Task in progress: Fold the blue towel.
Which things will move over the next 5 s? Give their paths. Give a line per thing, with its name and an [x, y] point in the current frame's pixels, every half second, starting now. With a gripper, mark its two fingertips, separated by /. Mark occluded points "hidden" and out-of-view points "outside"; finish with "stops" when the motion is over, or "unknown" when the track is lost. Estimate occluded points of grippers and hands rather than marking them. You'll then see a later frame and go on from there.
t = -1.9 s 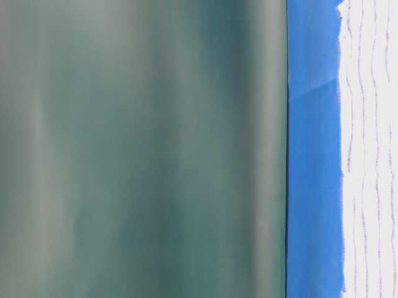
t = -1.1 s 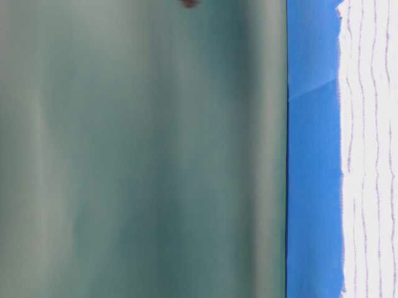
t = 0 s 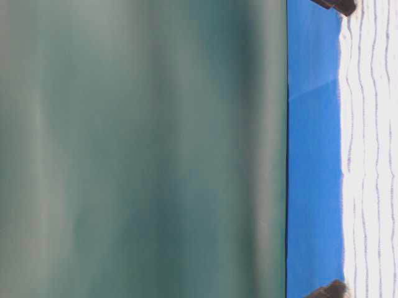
white towel with blue stripes: [371, 148] [369, 148] [364, 148] [346, 148] [338, 147] [355, 146] [383, 148] [396, 173] [396, 166] [397, 152] [397, 152]
left gripper: [345, 286]/[336, 281] [347, 284]/[339, 280] [335, 283]/[329, 279] [297, 287]/[292, 283] outside outside outside outside outside outside outside
right gripper: [353, 11]/[346, 15] [350, 12]/[344, 16] [331, 14]/[326, 18] [295, 8]/[289, 10] outside outside outside outside outside outside outside

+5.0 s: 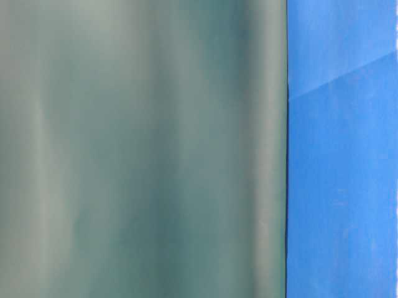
white towel with blue stripes: [397, 152] [397, 146] [393, 134] [346, 145] [320, 149] [305, 158] [307, 85] [299, 50] [317, 56] [350, 107] [357, 136]
left gripper: outside outside outside outside outside [234, 268]/[224, 264] [259, 95]/[251, 93] [248, 1]/[243, 1] [286, 0]/[279, 2] [368, 97]/[360, 97] [391, 142]/[384, 142]
right gripper: outside outside outside outside outside [227, 17]/[220, 22] [220, 69]/[215, 72] [213, 95]/[209, 98] [236, 105]/[231, 109] [270, 124]/[265, 127] [293, 151]/[288, 154]

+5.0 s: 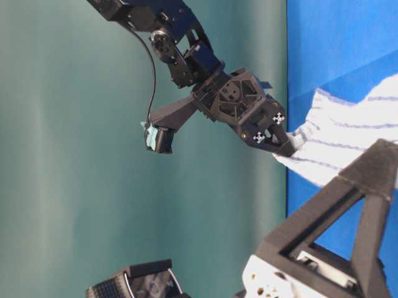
white towel with blue stripes: [358, 137] [359, 154] [359, 158] [359, 158] [359, 158] [359, 159] [357, 161] [350, 162] [336, 159] [325, 156] [328, 155]
left gripper: [392, 143]/[384, 143] [375, 253]/[364, 248] [282, 264]/[272, 259] [240, 219]/[234, 217] [279, 191]/[273, 188] [315, 180]/[309, 177] [318, 185]/[313, 182] [304, 188]/[300, 185] [273, 190]/[268, 188] [251, 192]/[246, 191] [277, 202]/[271, 199]
right gripper: [294, 151]/[289, 155] [281, 159]/[276, 163] [253, 143]/[248, 147] [250, 117]/[244, 121] [293, 112]/[288, 117] [326, 118]/[321, 122] [324, 125]/[320, 128] [311, 124]/[307, 128] [285, 120]/[280, 124] [264, 116]/[259, 119] [281, 105]/[275, 110]

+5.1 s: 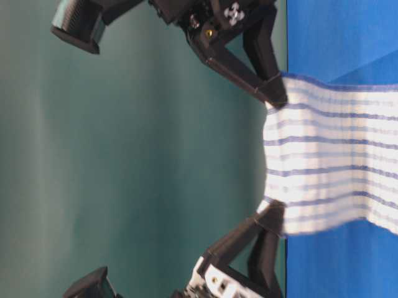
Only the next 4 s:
white towel with blue stripes: [330, 155] [348, 160] [375, 162] [383, 160] stops
left gripper: [283, 204]/[277, 202] [323, 227]/[315, 223] [381, 233]/[372, 229] [397, 242]/[389, 233] [379, 268]/[373, 241] [285, 287]/[275, 276] outside outside outside
right gripper: [286, 102]/[279, 107] [341, 96]/[333, 102] [379, 95]/[372, 101] [397, 88]/[397, 96] [383, 70]/[379, 89] [309, 34]/[284, 53] outside outside outside

